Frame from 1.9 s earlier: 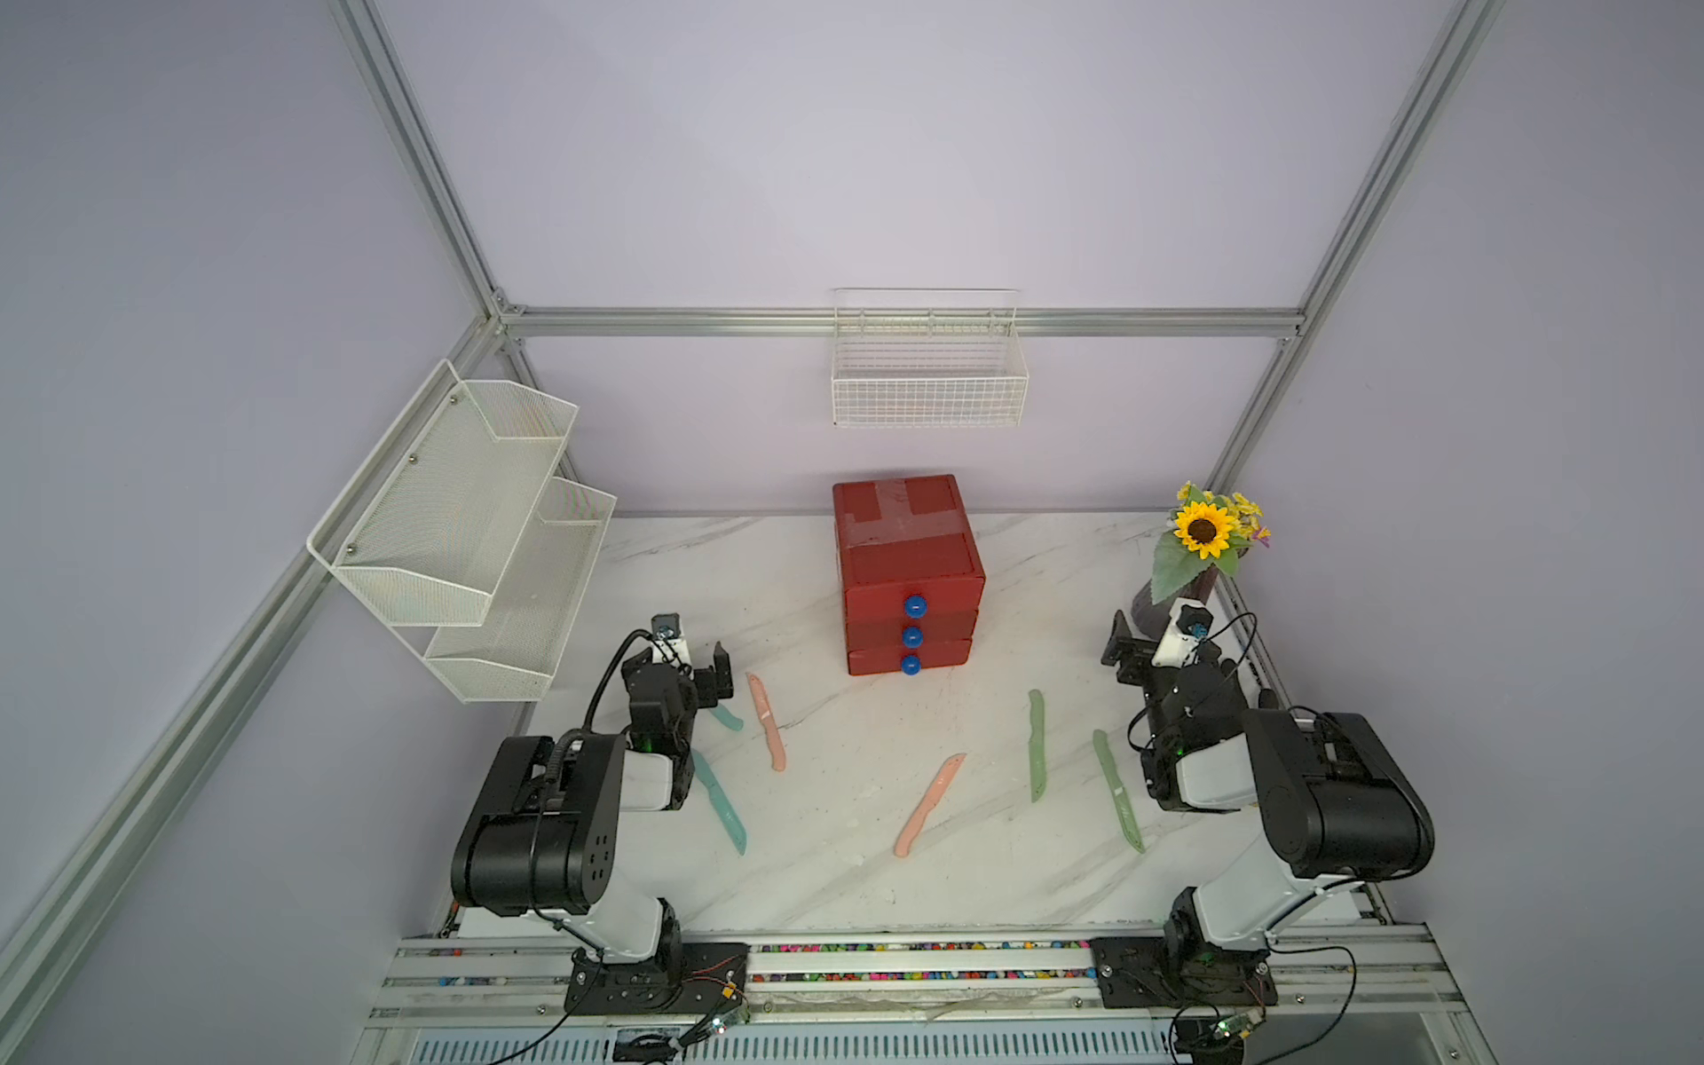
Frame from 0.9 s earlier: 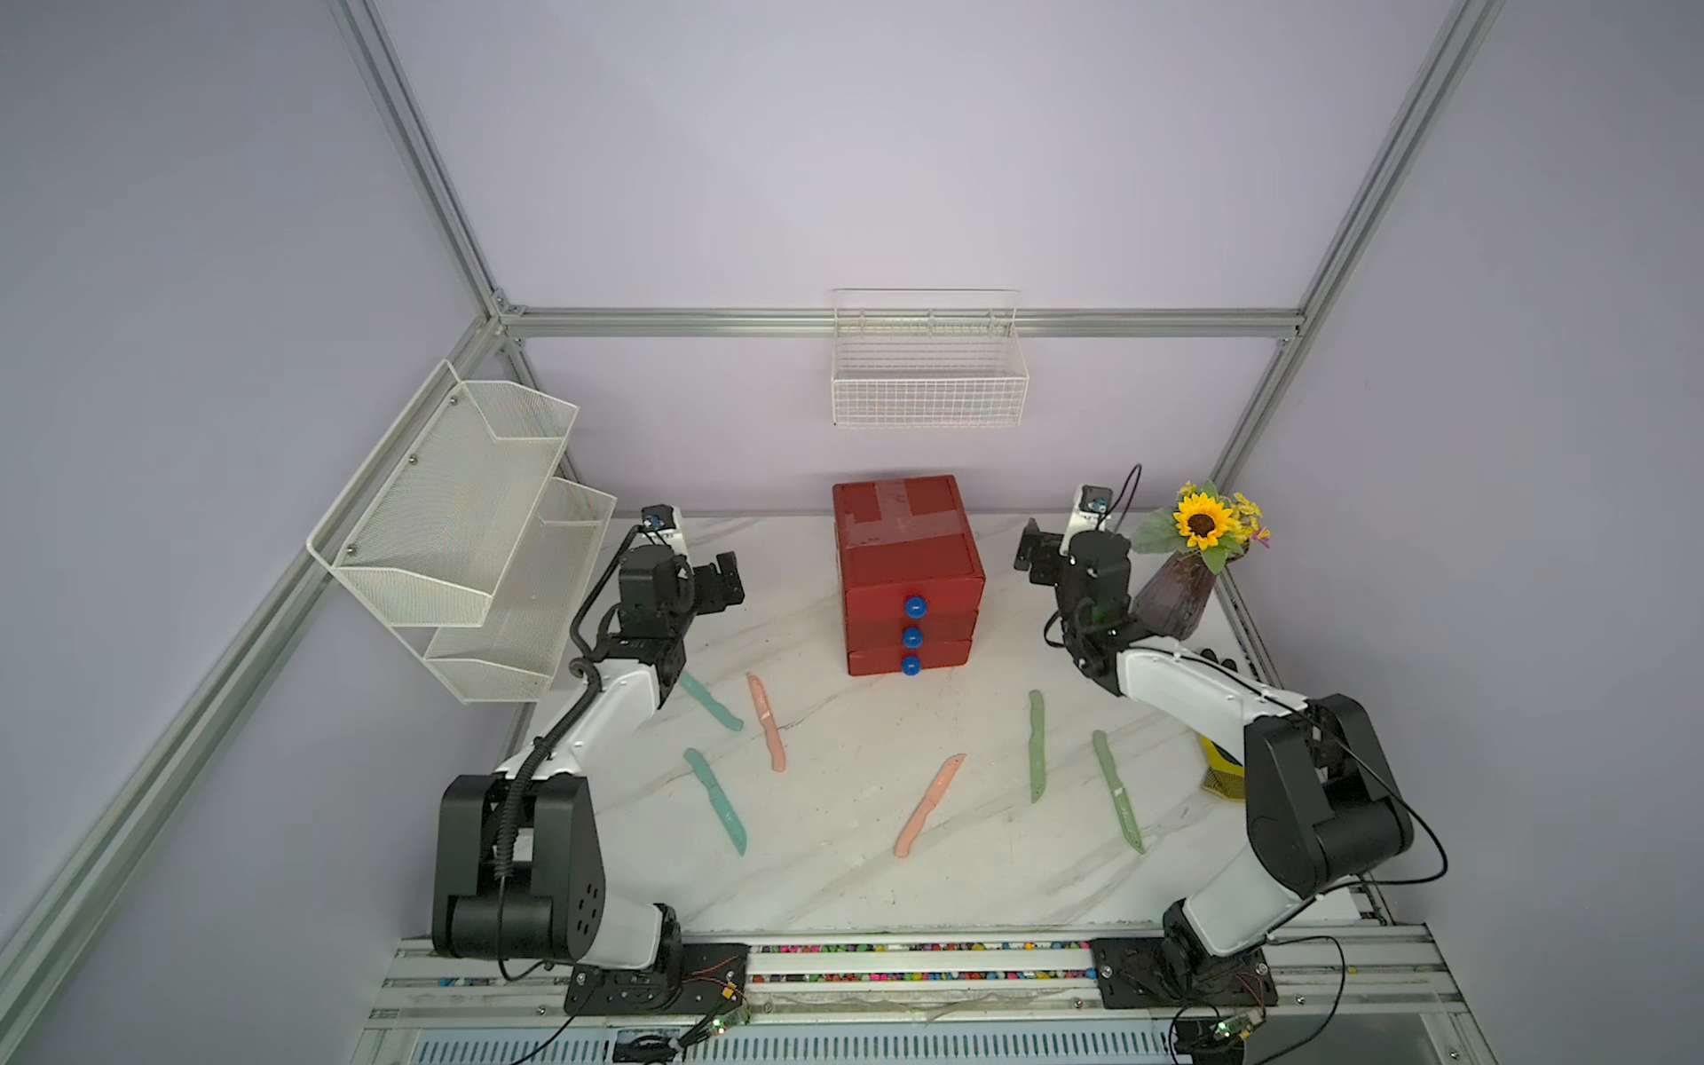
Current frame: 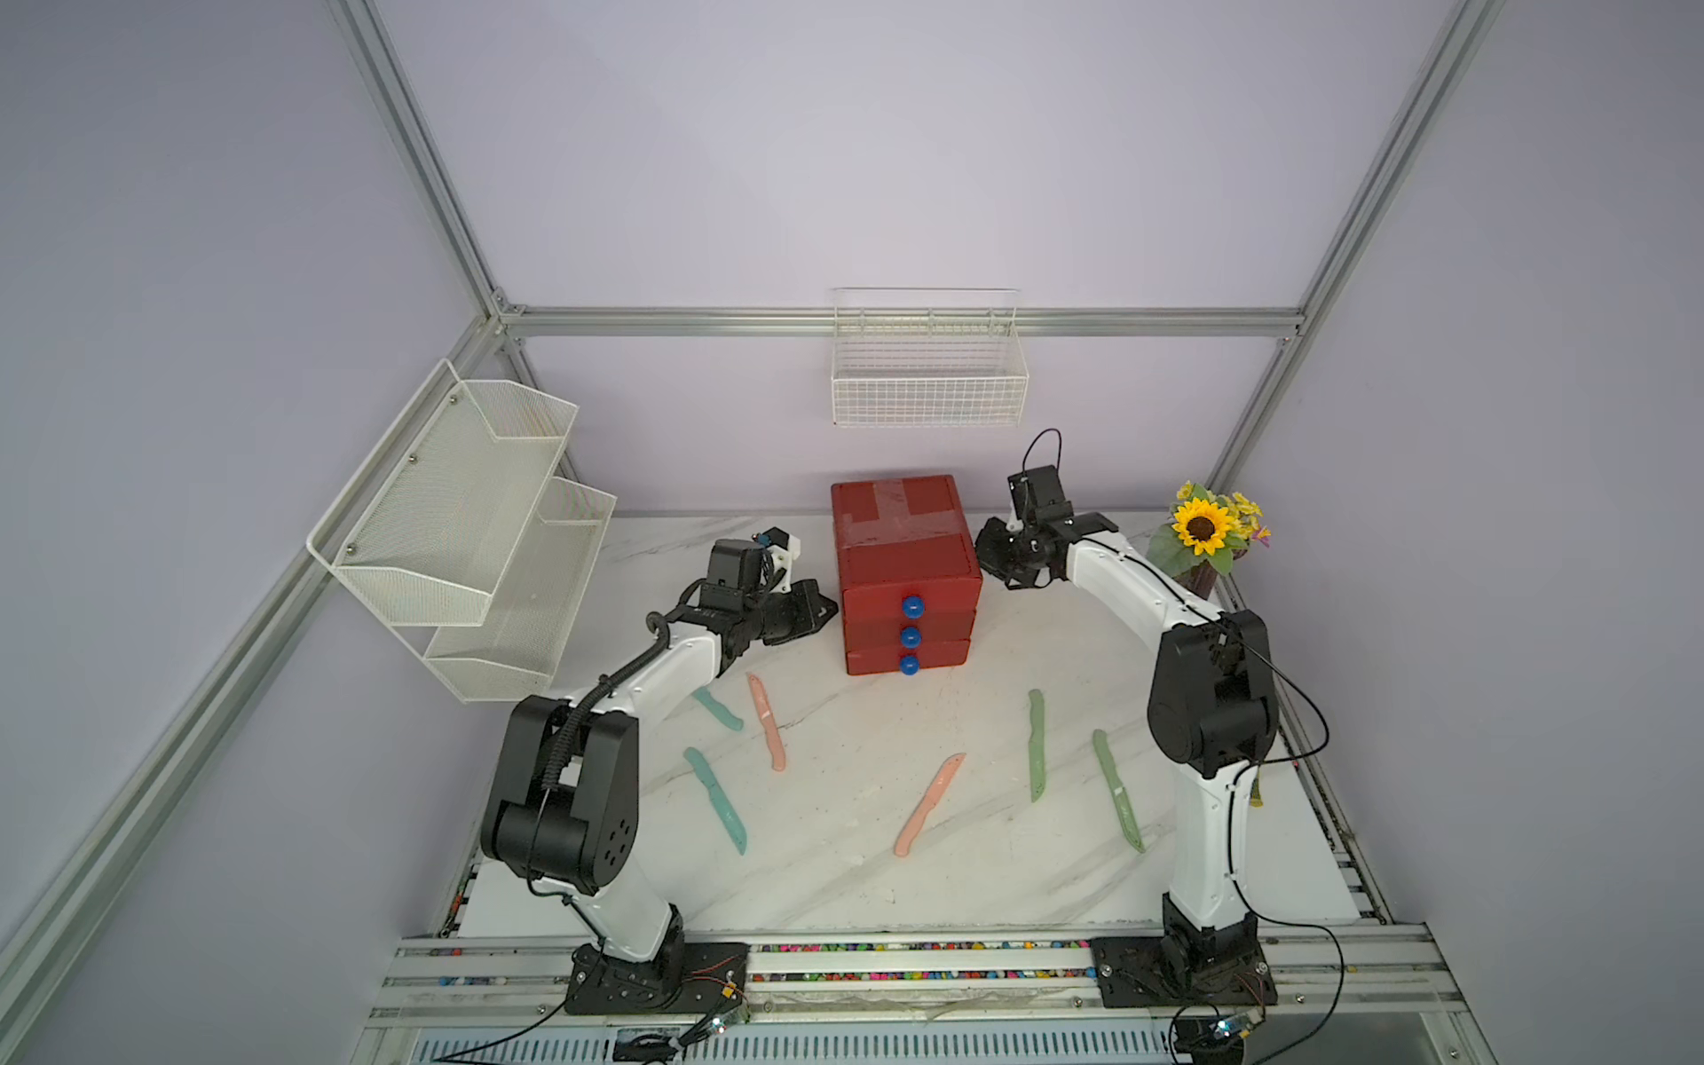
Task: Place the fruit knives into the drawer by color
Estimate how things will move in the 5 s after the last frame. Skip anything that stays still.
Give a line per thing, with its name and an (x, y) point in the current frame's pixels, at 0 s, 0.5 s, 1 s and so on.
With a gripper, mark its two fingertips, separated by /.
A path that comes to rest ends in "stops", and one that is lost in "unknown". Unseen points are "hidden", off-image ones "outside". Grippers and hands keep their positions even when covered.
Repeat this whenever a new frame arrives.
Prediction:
red drawer cabinet: (908, 570) (872, 573) (834, 581) stops
red drawer with blue knob: (908, 559) (874, 560) (840, 568) stops
red drawer with blue knob: (908, 594) (876, 593) (843, 600) stops
robot's left gripper: (836, 607)/(837, 607) (820, 627)/(821, 627) (798, 636)/(800, 635) (768, 638)/(770, 638) (749, 544)/(751, 544) (853, 541)/(854, 542) (862, 566)/(863, 566) (844, 568)/(846, 568) stops
robot's right gripper: (976, 558)/(977, 559) (922, 552)/(922, 553) (867, 556)/(867, 557) (925, 559)/(925, 559) (943, 572)/(943, 572) (908, 600)/(909, 600) (895, 574)/(896, 575) (879, 589)/(884, 606) (856, 592)/(861, 610) stops

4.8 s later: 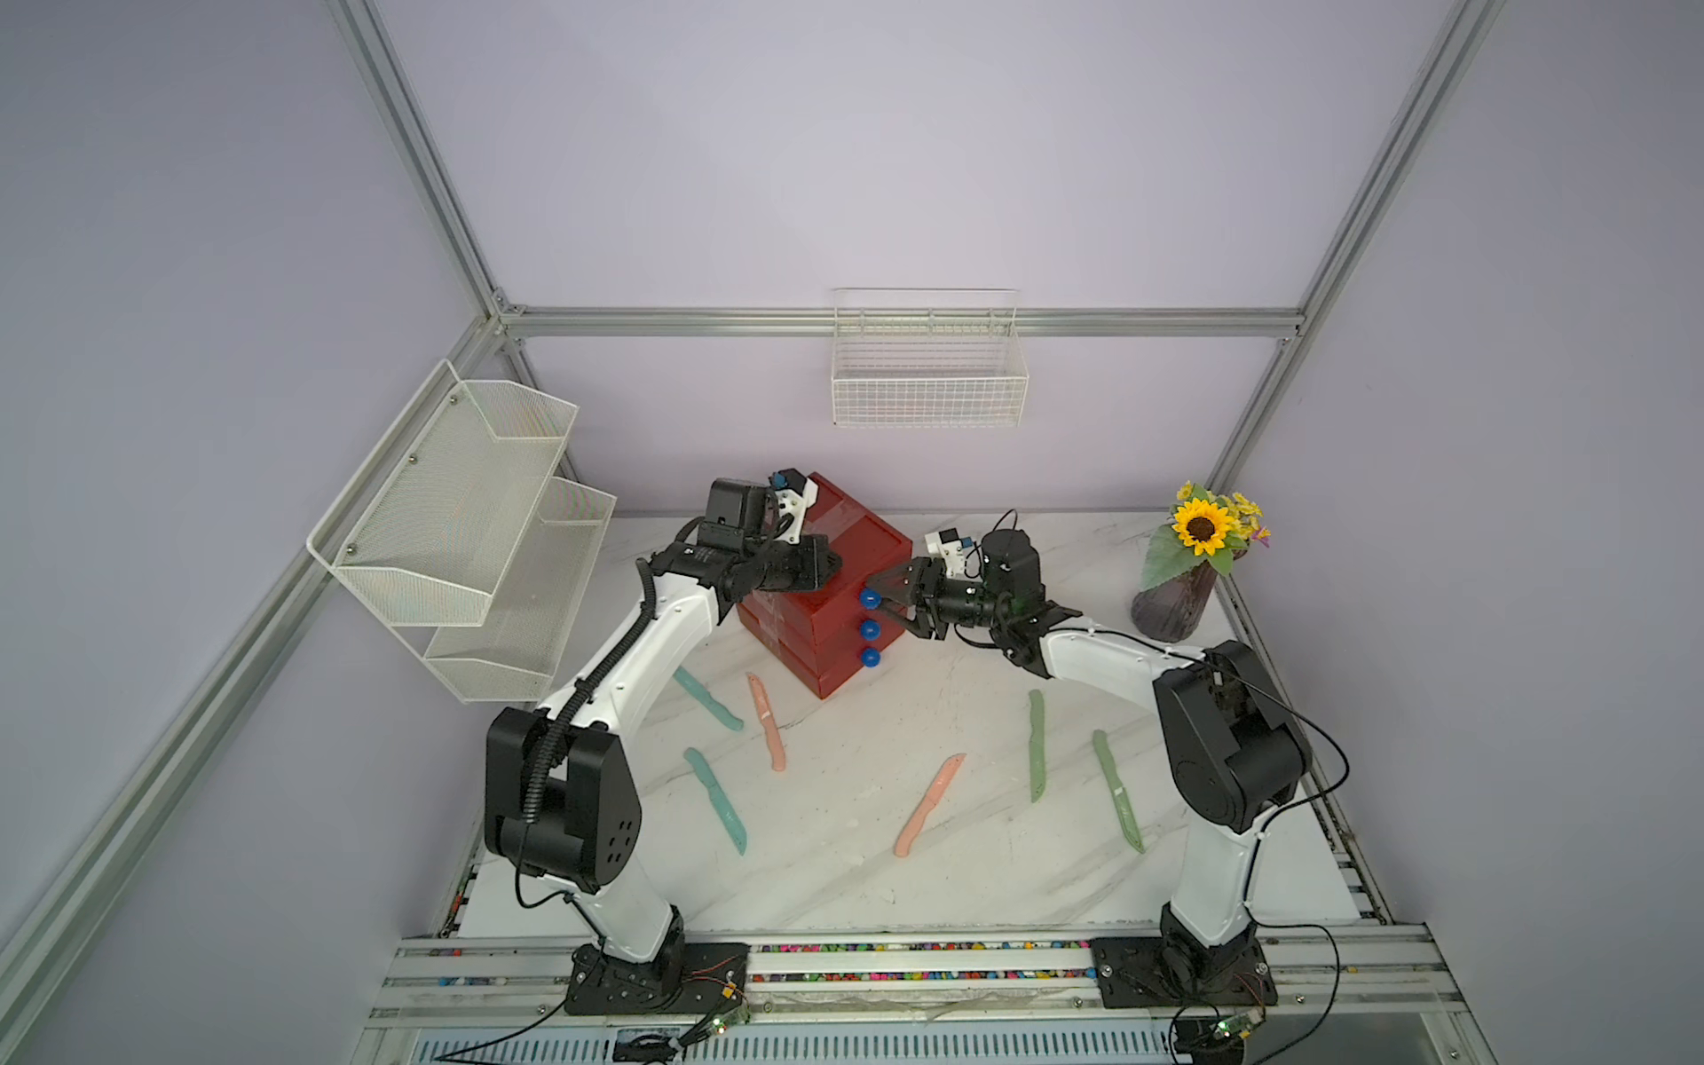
red drawer with blue knob: (831, 564) (829, 563) (825, 562) (840, 575) (871, 599) (884, 607) stops
robot's left gripper: (839, 563)/(840, 563) (838, 562)/(839, 562) (837, 559)/(838, 559) (838, 557)/(839, 556) (835, 554)/(837, 554) (833, 551)/(834, 551) (823, 553)/(884, 554) (830, 588)/(895, 600) (833, 591)/(896, 603) (835, 596)/(898, 608) (833, 606)/(895, 618)
robot's right gripper: (866, 583)/(875, 606) (863, 586)/(871, 608) (859, 583)/(864, 596) (871, 595)/(875, 608) (913, 628)/(915, 640) (976, 587)/(983, 617) (1000, 691)/(1045, 715) (1017, 724)/(1054, 735) (1022, 719)/(1045, 725) (1019, 730)/(1040, 732) (1022, 731)/(1032, 733)

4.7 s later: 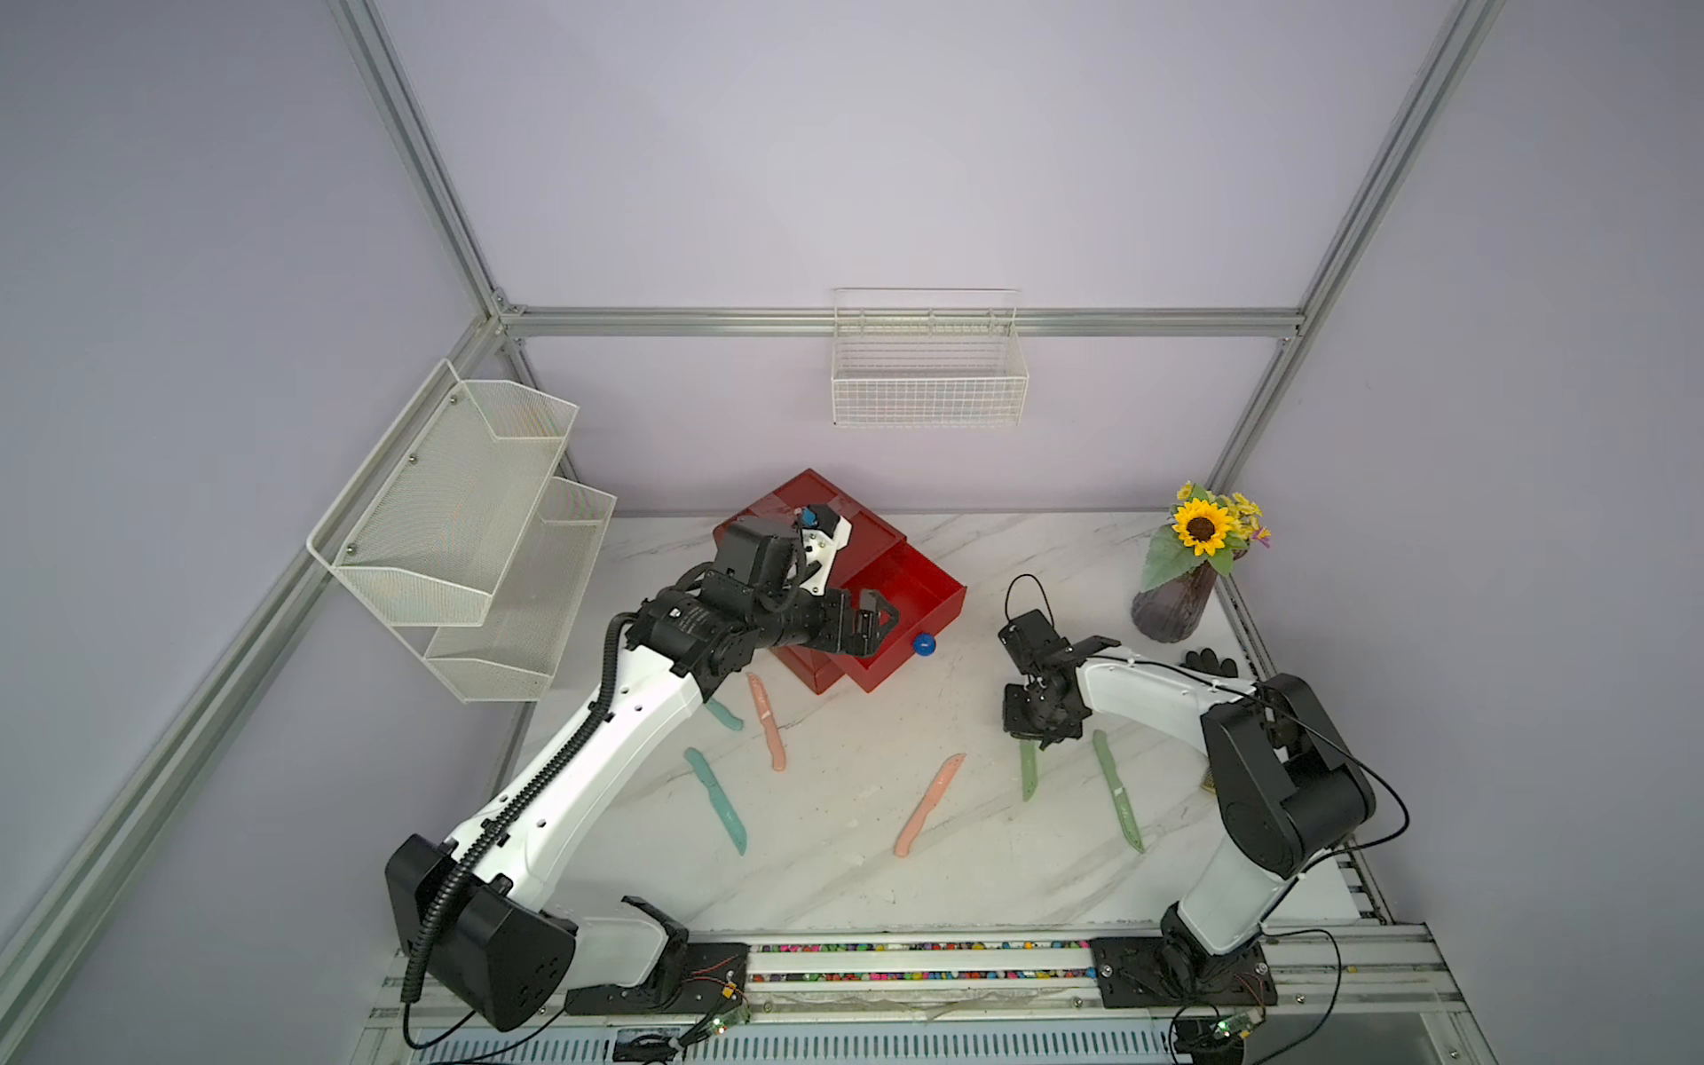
green fruit knife: (1028, 745) (1030, 751) (1028, 703) (969, 591) (920, 591) (896, 619) stops
green fruit knife: (1118, 791) (1118, 791) (1118, 791) (1118, 791) (1118, 791) (1118, 791) (1118, 791) (1118, 791) (1098, 750) (1072, 699) (1051, 657)
robot's left gripper: (834, 604)/(897, 616) (832, 602)/(895, 615) (829, 560)/(892, 570) (830, 547)/(893, 554) (821, 556)/(883, 562) (818, 553)/(879, 558) (857, 559)/(916, 566) stops
robot's right gripper: (1022, 730)/(1035, 732) (1026, 735)/(1036, 736) (1026, 682)/(1036, 685) (967, 571)/(975, 575) (900, 554)/(919, 571) (934, 575)/(959, 590) (1022, 729)/(1087, 750) (1072, 756)/(1136, 787) (1080, 756)/(1118, 773) (1073, 721)/(1083, 725) (1043, 637)/(1058, 640)

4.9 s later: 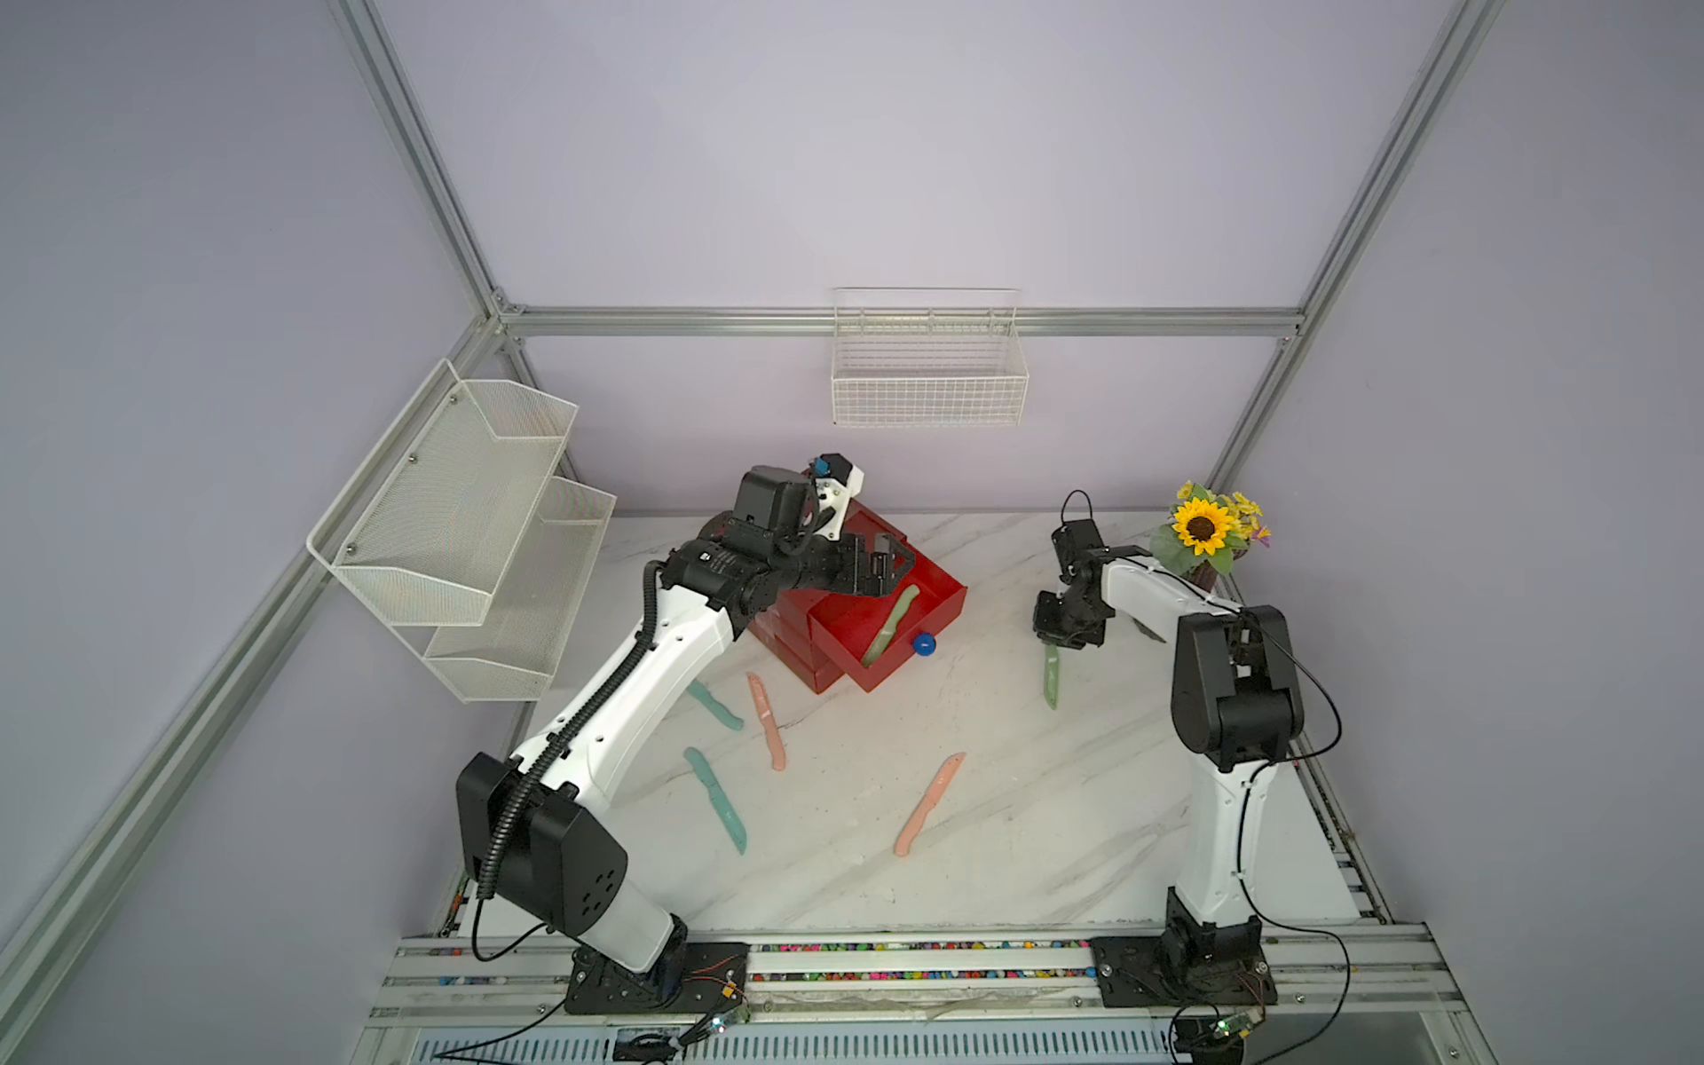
green fruit knife: (1052, 658) (1047, 656) (1044, 660) (1046, 668) (1020, 611) (939, 580) (912, 594) (897, 602) stops
robot's left gripper: (854, 553)/(913, 559) (855, 554)/(912, 560) (855, 556)/(912, 561) (854, 556)/(911, 559) (856, 542)/(914, 544) (838, 529)/(897, 528) (823, 523)/(883, 521) stops
robot's right gripper: (1046, 640)/(1056, 642) (1038, 646)/(1058, 649) (1037, 647)/(1045, 648) (1043, 675)/(1051, 678) (1025, 572)/(1032, 578) (929, 554)/(935, 560) (908, 550)/(923, 570) (936, 563)/(946, 573) (942, 620)/(943, 621) (905, 640)/(906, 640) (916, 646)/(916, 646)

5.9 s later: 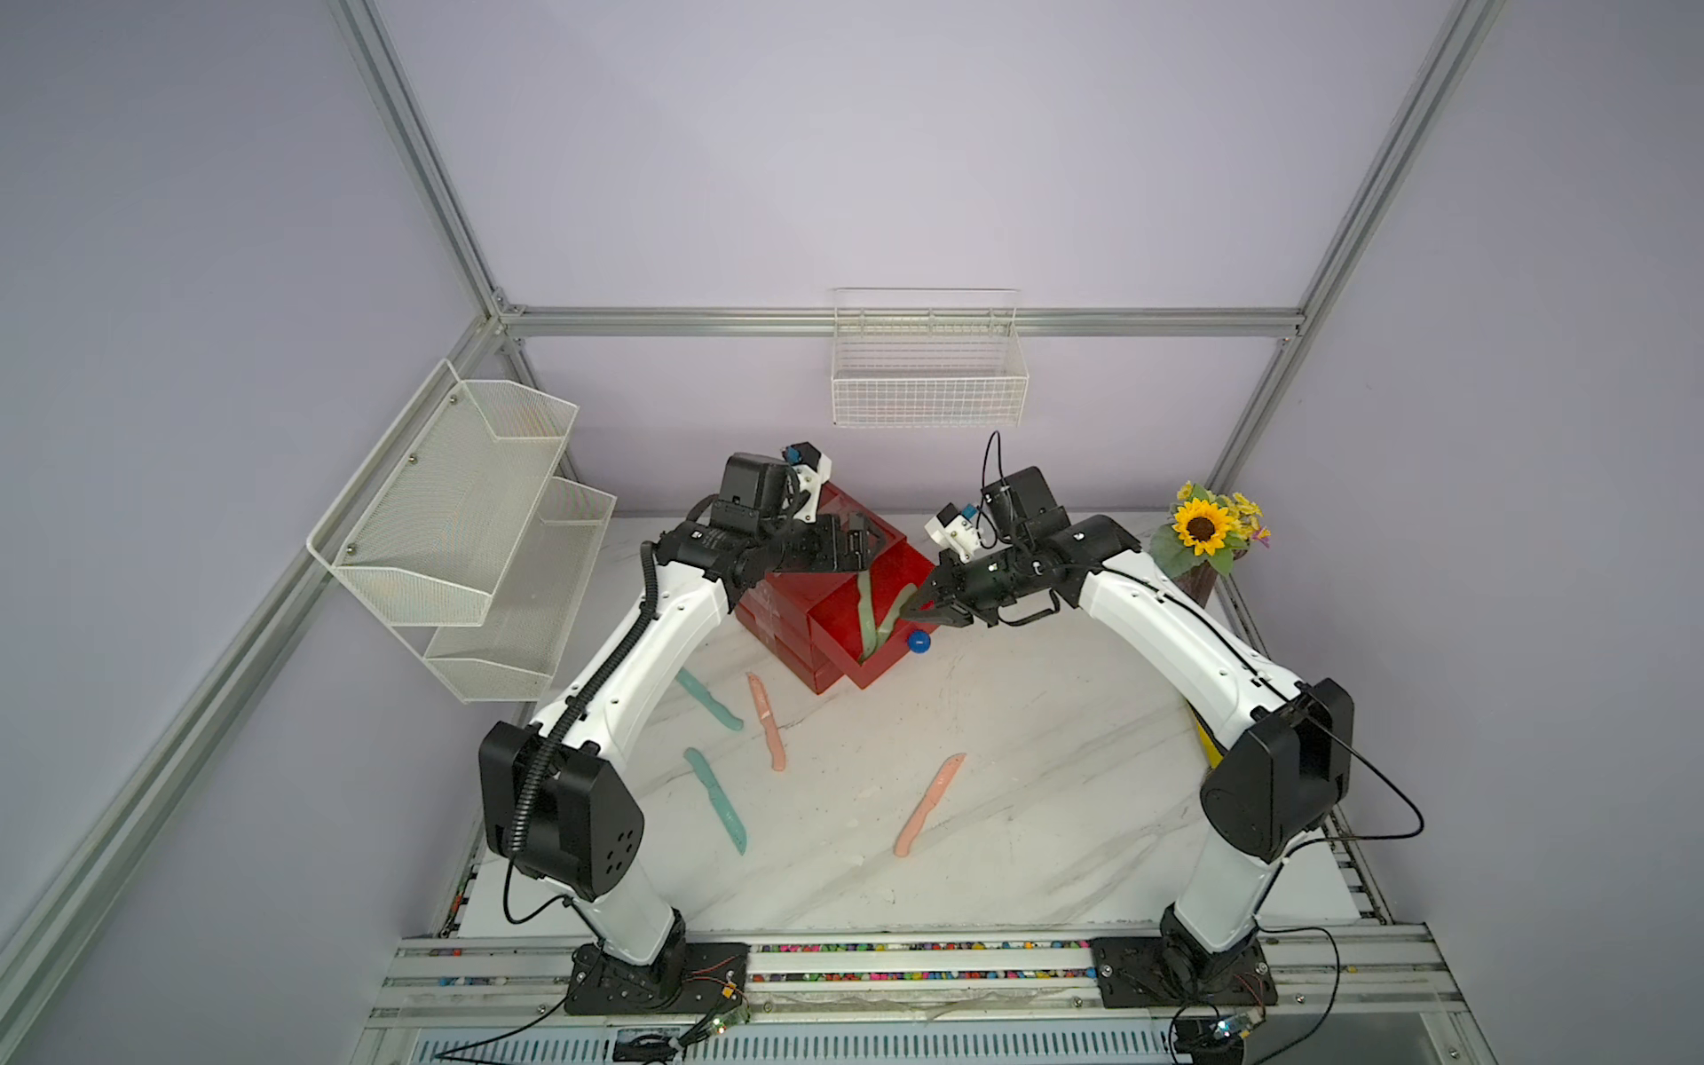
red drawer with blue knob: (881, 604) (880, 600) (879, 594) (855, 576) (825, 557) stops
red drawer with blue knob: hidden hidden hidden hidden (828, 591) (828, 591) (828, 591) (828, 591) (828, 591) (838, 603) (856, 627)
robot's left gripper: (825, 541)/(883, 538) (822, 530)/(869, 526) (843, 541)/(845, 540) stops
robot's right gripper: (902, 613)/(902, 614) (950, 640)/(951, 640) (950, 631)/(950, 632) (888, 590)/(889, 590) (866, 578)/(866, 579) (894, 615)/(908, 644) (883, 618)/(889, 648) (866, 610)/(871, 636) (857, 618)/(860, 631) (872, 634)/(874, 647) (888, 656)/(892, 668)

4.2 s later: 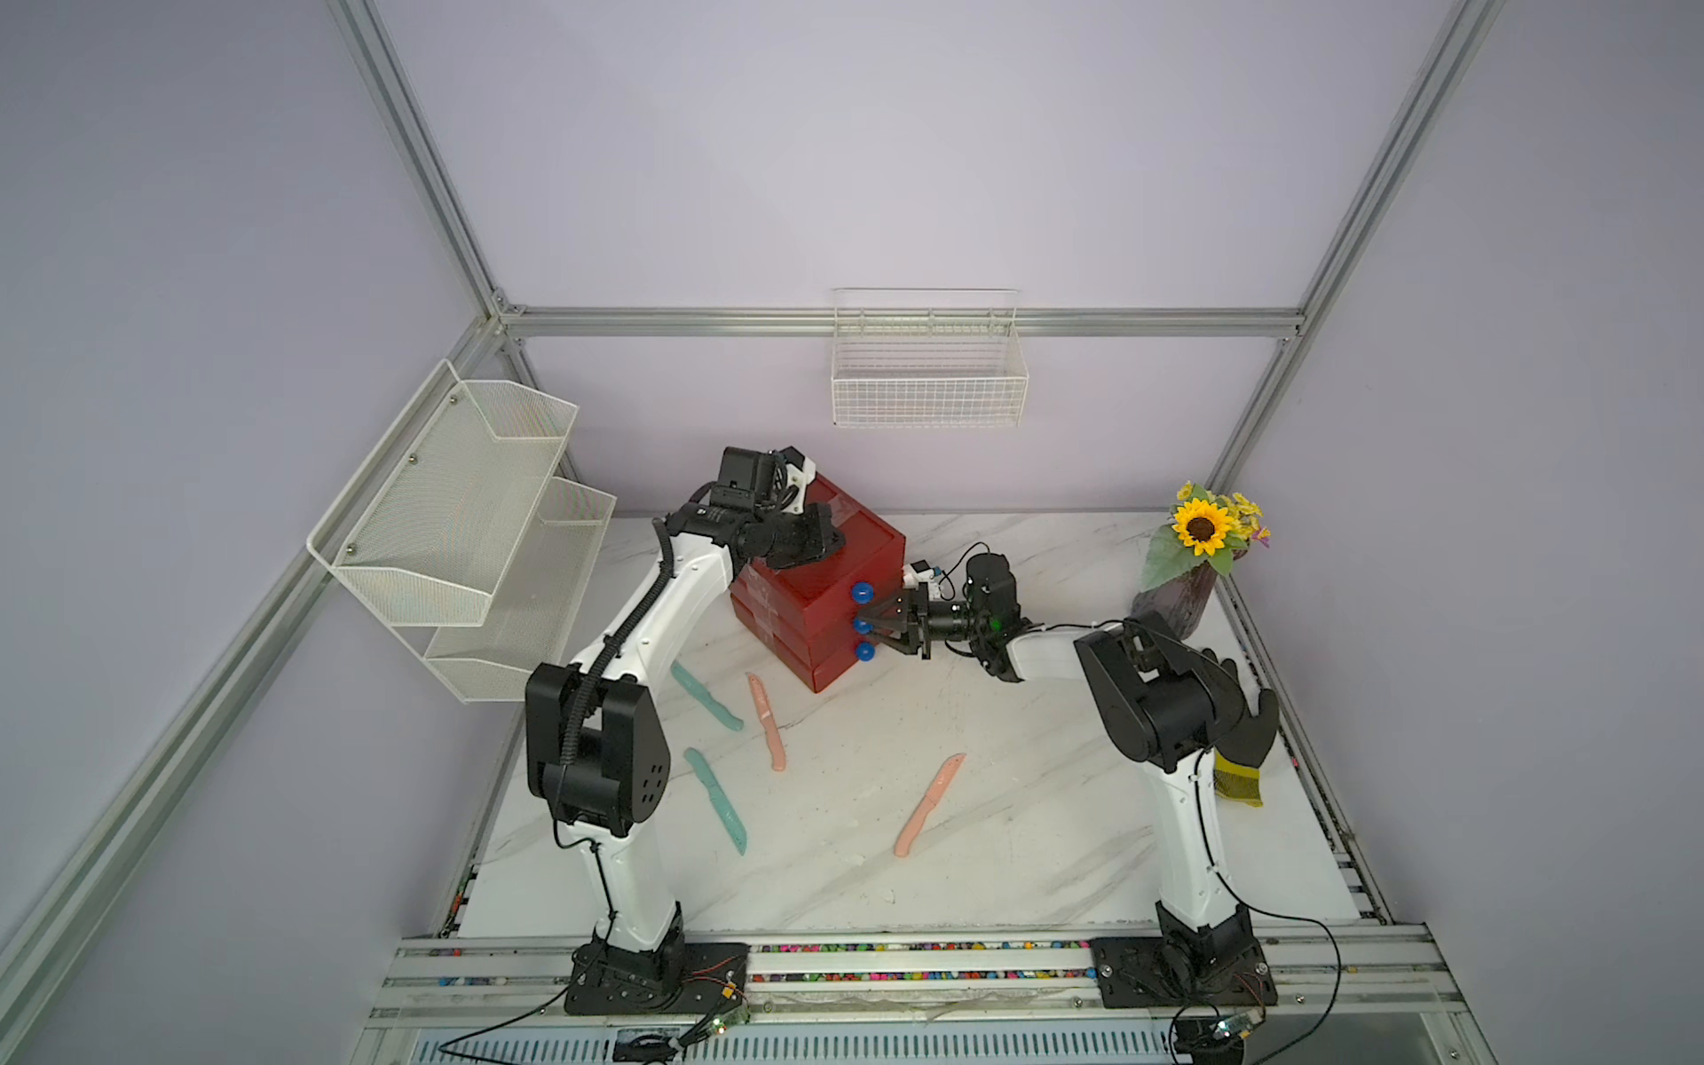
red drawer with blue knob: (828, 591) (846, 614) (860, 631) stops
pink fruit knife: (926, 804) (926, 804) (926, 804) (926, 804) (926, 804) (926, 804) (926, 804) (916, 800) (910, 790) (948, 770) (986, 751)
robot's left gripper: (842, 540)/(843, 540) (838, 541)/(839, 540) (838, 540)/(839, 539) (837, 538)/(838, 538) (814, 526)/(864, 507) (780, 564)/(845, 557) (730, 660)/(799, 662) (708, 671)/(782, 671) (703, 669)/(778, 667) (720, 661)/(793, 659) (721, 659)/(794, 657)
robot's right gripper: (857, 618)/(860, 632) (884, 650)/(888, 663) (891, 661)/(895, 673) (893, 657)/(908, 693) (911, 647)/(940, 683) (888, 741)/(936, 775) (902, 792)/(939, 819) (893, 786)/(915, 801) (912, 788)/(926, 794) (997, 747)/(1011, 752) (1001, 748)/(1017, 752)

